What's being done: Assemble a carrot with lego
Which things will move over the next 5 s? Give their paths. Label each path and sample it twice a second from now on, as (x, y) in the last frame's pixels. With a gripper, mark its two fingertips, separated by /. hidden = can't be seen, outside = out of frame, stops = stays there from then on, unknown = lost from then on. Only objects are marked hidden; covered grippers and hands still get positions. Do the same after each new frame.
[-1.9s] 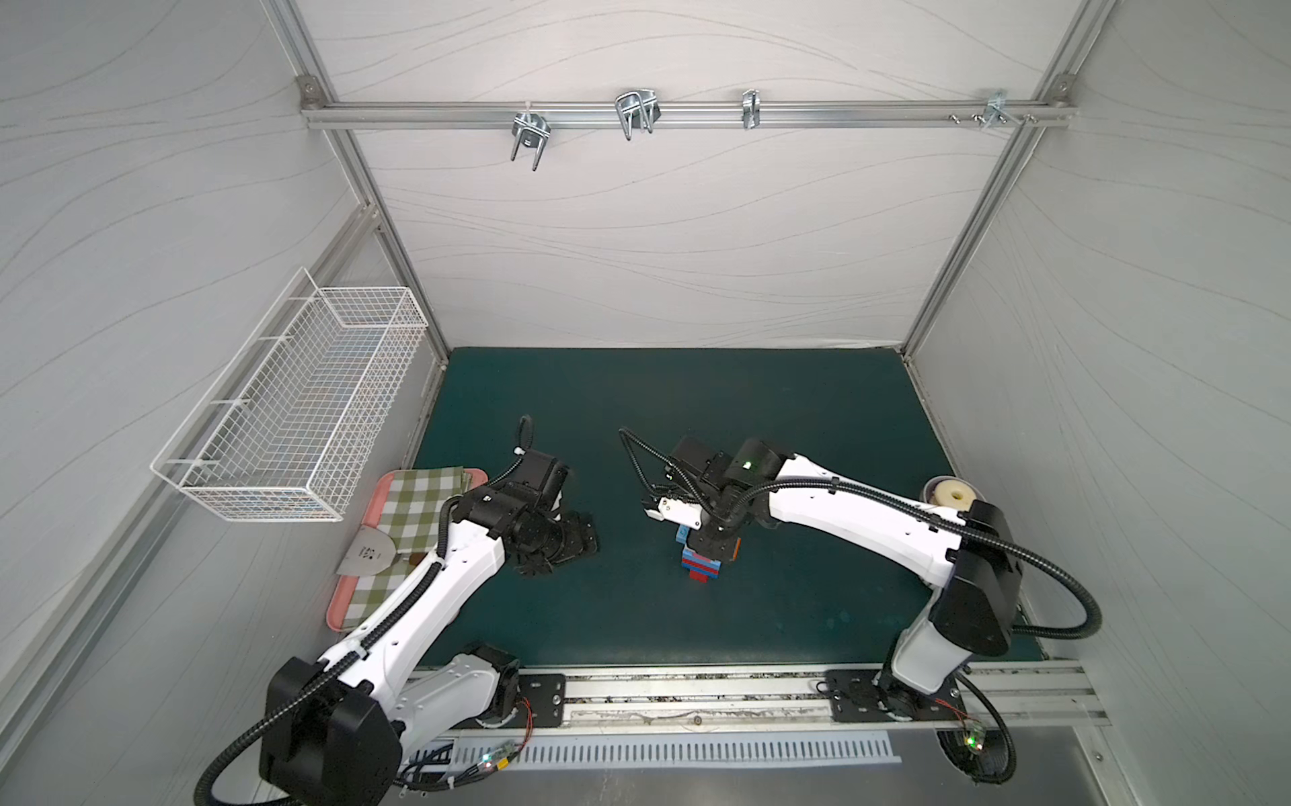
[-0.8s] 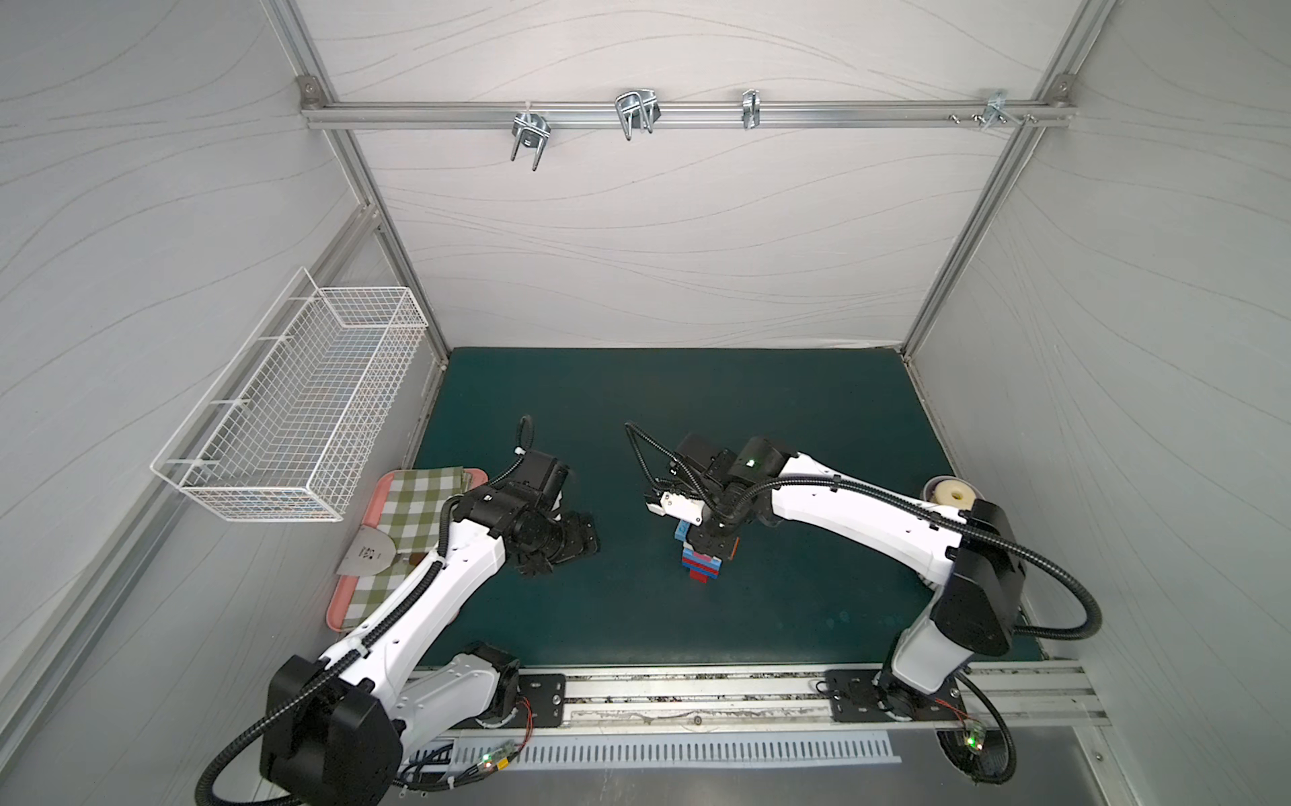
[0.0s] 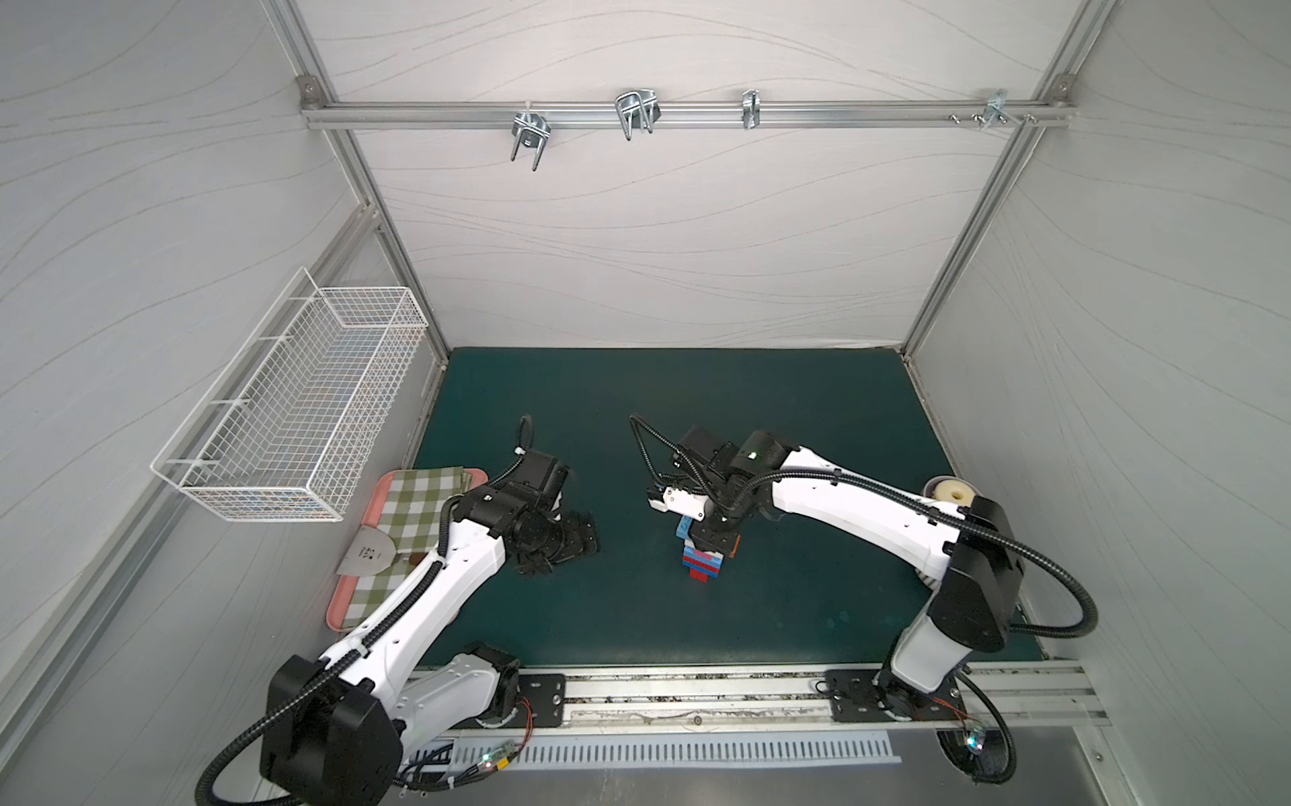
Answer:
white lego piece with blue and orange ends: (708, 538) (710, 540) (711, 541) (710, 540) (710, 540) (710, 540) (710, 540) (708, 538) (706, 536) (709, 532) (715, 512)
right gripper: (702, 550)/(714, 530) (703, 555)/(717, 535) (705, 561)/(722, 540) (711, 568)/(729, 546) (715, 580)/(734, 556) (707, 584)/(727, 559) (704, 573)/(724, 551) (702, 569)/(722, 548) (700, 564)/(720, 544) (704, 560)/(722, 540) (710, 545)/(727, 531)

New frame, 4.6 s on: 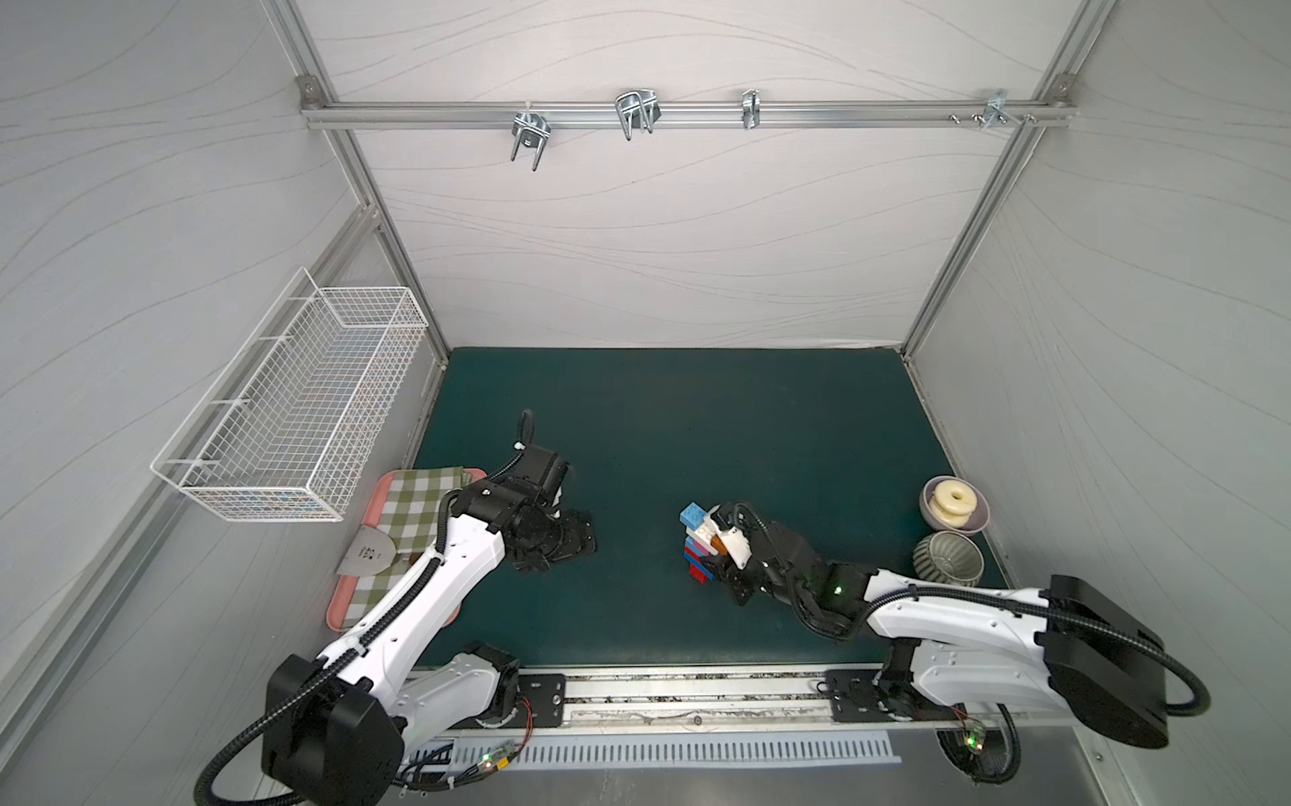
white lego piece with blue and orange ends: (708, 532) (717, 507) (713, 505) (710, 521) (708, 534) stops
red, blue and pink lego stack: (704, 558) (710, 550) (708, 555) (709, 569) (710, 580) stops
left gripper: (593, 546)/(549, 566) (593, 546)/(549, 566) (593, 546)/(549, 566) (593, 544)/(549, 566) (595, 544)/(550, 565) (595, 543)/(551, 563) (595, 539)/(552, 559) (581, 502)/(556, 514) (555, 474)/(549, 484) (545, 463)/(543, 479) (545, 462)/(543, 478)
right gripper: (704, 560)/(722, 540) (711, 541)/(728, 529) (710, 539)/(724, 528) (708, 555)/(722, 540) (708, 565)/(722, 548) (713, 566)/(725, 548) (720, 560)/(730, 542) (772, 510)/(772, 493) (817, 489)/(810, 467) stops

